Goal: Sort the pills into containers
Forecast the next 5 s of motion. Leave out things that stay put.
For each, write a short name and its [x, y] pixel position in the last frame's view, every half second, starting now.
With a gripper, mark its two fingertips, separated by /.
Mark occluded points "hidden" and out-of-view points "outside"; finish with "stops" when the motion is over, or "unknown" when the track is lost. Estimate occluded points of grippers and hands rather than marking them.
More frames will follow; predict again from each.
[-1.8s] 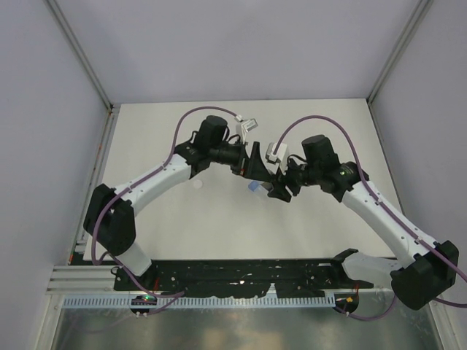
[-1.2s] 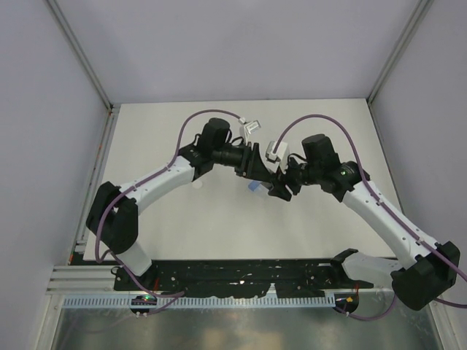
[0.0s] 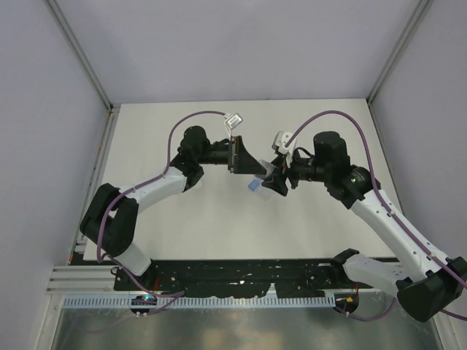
robot's left gripper: [265, 170]/[266, 171] [264, 170]/[264, 171] [264, 169]/[264, 170] [263, 169]/[263, 171] [243, 157]/[248, 161] [240, 158]/[252, 159] [254, 163]/[265, 161] [262, 172]/[271, 172] [258, 183]/[265, 183] [256, 182]/[262, 183] [254, 183]/[261, 185]
robot's right gripper: [262, 183]/[269, 165] [261, 181]/[268, 164] [261, 180]/[267, 166] [262, 182]/[268, 167] [268, 185]/[273, 170] [273, 188]/[280, 173] stops

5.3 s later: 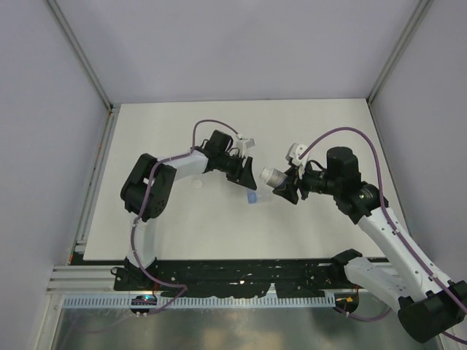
white pill bottle: [276, 178] [276, 178] [276, 178] [276, 178] [273, 180] [269, 184] [262, 187] [259, 193] [255, 194] stops
blue and clear pill organizer: [259, 197] [259, 197] [260, 196] [257, 196] [252, 193] [250, 190] [248, 189] stops
robot's left gripper: [251, 185]/[256, 188] [250, 185]/[253, 186] [250, 187]/[250, 187] [247, 189]/[247, 189] [241, 189]/[241, 189] [240, 186]/[240, 186] [236, 185]/[236, 185] [234, 184]/[235, 184] [232, 184]/[236, 185] stops
robot's right gripper: [274, 189]/[281, 176] [275, 189]/[281, 175] [275, 189]/[281, 176] [275, 189]/[281, 176] [273, 190]/[279, 179] [268, 194]/[275, 183] [263, 197]/[269, 186] [258, 202]/[264, 192] [256, 204]/[262, 195] stops

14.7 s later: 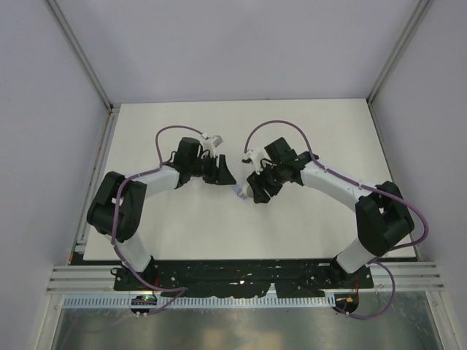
white pill bottle: [253, 190] [255, 182] [254, 168] [251, 162] [250, 165] [253, 170] [255, 176] [255, 178] stops
robot's left gripper: [228, 180]/[235, 181] [227, 176]/[234, 178] [230, 162]/[236, 165] [240, 158]/[246, 160] [239, 157]/[245, 160] [217, 155]/[228, 159] [192, 172]/[210, 178] [190, 181]/[207, 186] [192, 183]/[206, 187] stops
robot's right gripper: [256, 200]/[263, 191] [255, 191]/[261, 181] [253, 177]/[258, 166] [249, 174]/[255, 163] [246, 177]/[251, 166] [251, 185]/[256, 172] [255, 191]/[259, 178] stops

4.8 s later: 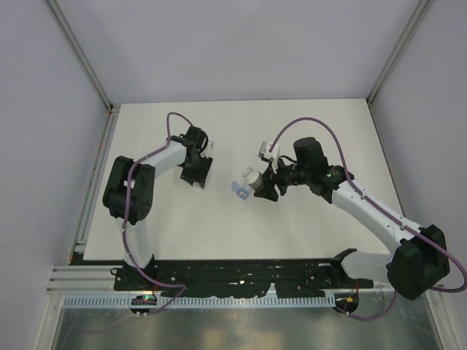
white pill bottle: [255, 179] [251, 181] [247, 184] [244, 187] [242, 189] [242, 189] [242, 189] [242, 191] [241, 195] [240, 198] [238, 199]
white bottle cap: [197, 184] [209, 177] [220, 173] [225, 177] [228, 181] [228, 182] [228, 183] [229, 185] [229, 190] [227, 193] [225, 194]
robot's left gripper: [195, 184]/[204, 186] [199, 178]/[207, 180] [220, 171]/[223, 177] [226, 177]/[227, 182] [228, 179]/[229, 185] [227, 180]/[228, 186] [227, 181]/[228, 187] [229, 183]/[230, 189] [229, 186]/[229, 193] [228, 197]/[227, 206] [227, 193]/[227, 206]
robot's right gripper: [255, 193]/[259, 181] [255, 196]/[259, 184] [248, 197]/[250, 183] [243, 198]/[244, 185] [242, 202]/[243, 188] [243, 201]/[243, 188] [243, 202]/[243, 188] [243, 204]/[243, 190] [242, 208]/[242, 195] [243, 219]/[241, 207] [242, 218]/[239, 208]

